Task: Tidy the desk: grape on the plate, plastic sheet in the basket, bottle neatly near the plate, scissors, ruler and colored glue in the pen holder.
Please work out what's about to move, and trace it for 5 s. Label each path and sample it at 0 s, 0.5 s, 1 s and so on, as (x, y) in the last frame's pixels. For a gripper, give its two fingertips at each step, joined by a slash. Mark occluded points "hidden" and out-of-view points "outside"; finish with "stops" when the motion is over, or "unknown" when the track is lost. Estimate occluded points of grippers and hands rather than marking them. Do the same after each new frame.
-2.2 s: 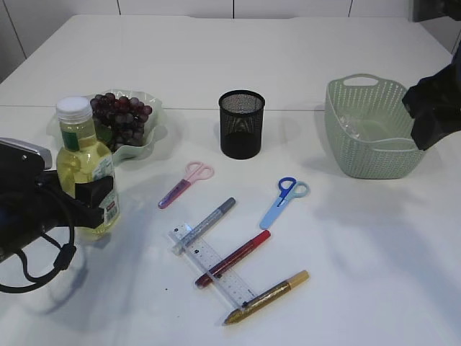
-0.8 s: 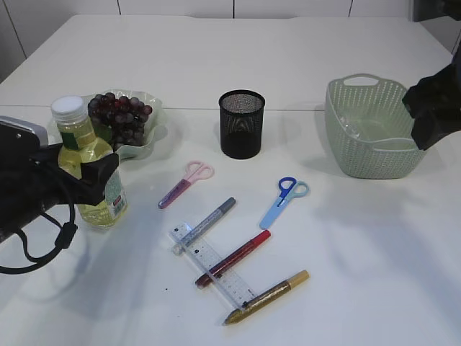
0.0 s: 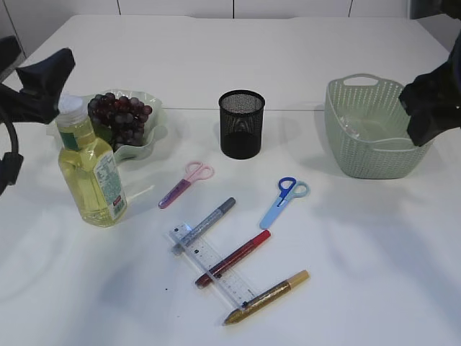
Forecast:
robot's left gripper: (29, 48)/(75, 58) outside/(40, 76) outside/(10, 153) outside outside outside outside outside outside outside outside
robot's right gripper: (417, 138)/(458, 125) (409, 143)/(450, 131) (367, 127)/(409, 126) (340, 111)/(380, 114) (288, 120)/(326, 134) (274, 151)/(309, 161) (260, 171)/(291, 185) (260, 190)/(291, 201) (263, 195)/(294, 206) (267, 194)/(294, 204) (268, 205)/(295, 216)

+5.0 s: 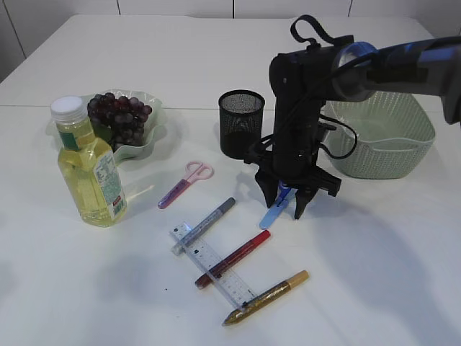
blue scissors: (285, 200) (285, 200) (286, 200) (286, 200) (289, 199) (291, 187) (287, 161) (275, 125) (262, 87) (248, 48) (233, 60)
robot's right gripper: (268, 205)/(295, 216) (269, 208)/(289, 216) (272, 207)/(286, 213) (273, 208)/(284, 212) (275, 208)/(286, 212) (278, 197)/(290, 200) (273, 173)/(285, 175) (265, 136)/(276, 138) (260, 91)/(269, 93) (241, 59)/(248, 58) (225, 77)/(231, 73)

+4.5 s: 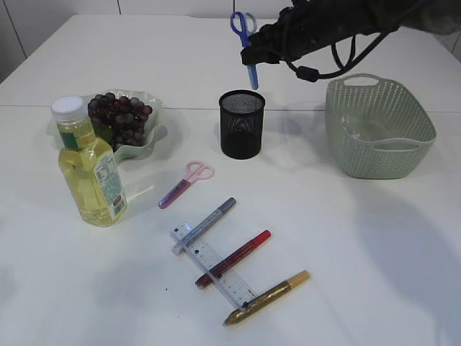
blue scissors: (247, 47) (233, 60) (234, 88) (238, 120) stops
robot's left gripper: outside outside outside outside outside outside outside (47, 11)/(84, 15) (120, 79)/(152, 87) (145, 108)/(174, 115) (158, 142)/(184, 150)
robot's right gripper: (239, 60)/(247, 59) (225, 77)/(231, 73) (222, 78)/(230, 73) (222, 73)/(232, 68) (249, 45)/(261, 40) (289, 77)/(306, 74) (345, 99)/(364, 94) (378, 137)/(397, 130) (380, 134)/(399, 127) (380, 134)/(399, 127) (383, 155)/(404, 149)

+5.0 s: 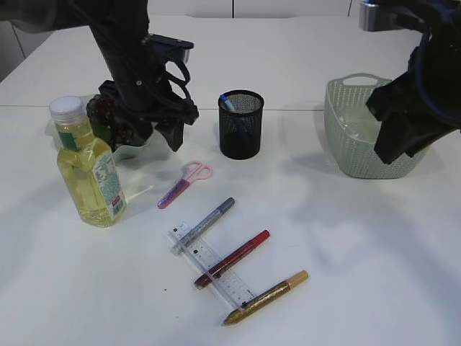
pink scissors: (187, 183) (187, 183) (187, 183) (187, 183) (187, 183) (187, 185) (187, 186) (187, 182) (187, 176) (186, 159) (182, 110)
robot's left gripper: (159, 144)/(184, 152) (173, 166)/(197, 174) (178, 185)/(201, 193) (180, 186)/(203, 195) (181, 194)/(203, 202) (181, 195)/(202, 204) (185, 199)/(194, 203) (186, 199)/(192, 202) (186, 193)/(192, 195) (186, 175)/(192, 177) (181, 127)/(188, 130)

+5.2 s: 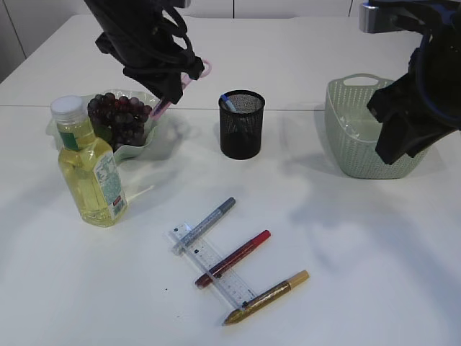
pink scissors: (180, 86) (188, 69) (185, 53) (181, 36) (185, 25) (189, 18) (196, 17) (204, 15) (209, 11) (213, 7) (213, 6)
robot's left gripper: (177, 101)/(185, 103) (187, 88)/(195, 90) (184, 67)/(192, 68) (174, 46)/(184, 47) (183, 40)/(193, 41) (193, 37)/(202, 37) (199, 36)/(209, 36) (208, 34)/(217, 34) (212, 31)/(222, 31) (217, 25)/(227, 24) (215, 25)/(227, 24)
robot's right gripper: (384, 157)/(405, 151) (385, 157)/(405, 151) (343, 151)/(364, 148) (293, 76)/(312, 81) outside/(277, 5) outside outside outside outside outside outside

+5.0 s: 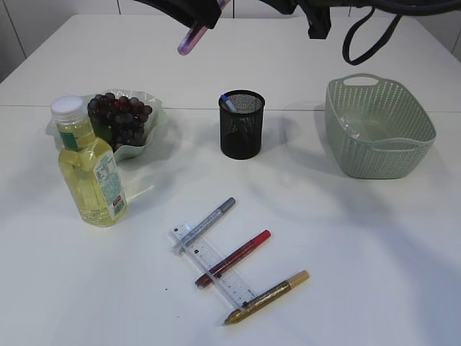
pink scissors: (212, 6) (216, 6) (222, 6) (240, 17) (269, 34) (263, 54) (259, 78) (251, 100) (242, 123) stops
robot's left gripper: (213, 25)/(228, 24) (198, 23)/(234, 23) outside (100, 7)/(124, 9) (27, 121)/(50, 124) (1, 121)/(25, 124) (10, 124)/(34, 127) (10, 124)/(34, 127) (10, 124)/(34, 127) (9, 124)/(33, 127) (0, 130)/(24, 135)
robot's right gripper: outside outside outside outside (272, 6)/(275, 8) (261, 25)/(264, 26) (257, 50)/(260, 50) (245, 56)/(253, 55) (245, 47)/(263, 50) (274, 24)/(296, 30) (333, 61)/(361, 63)

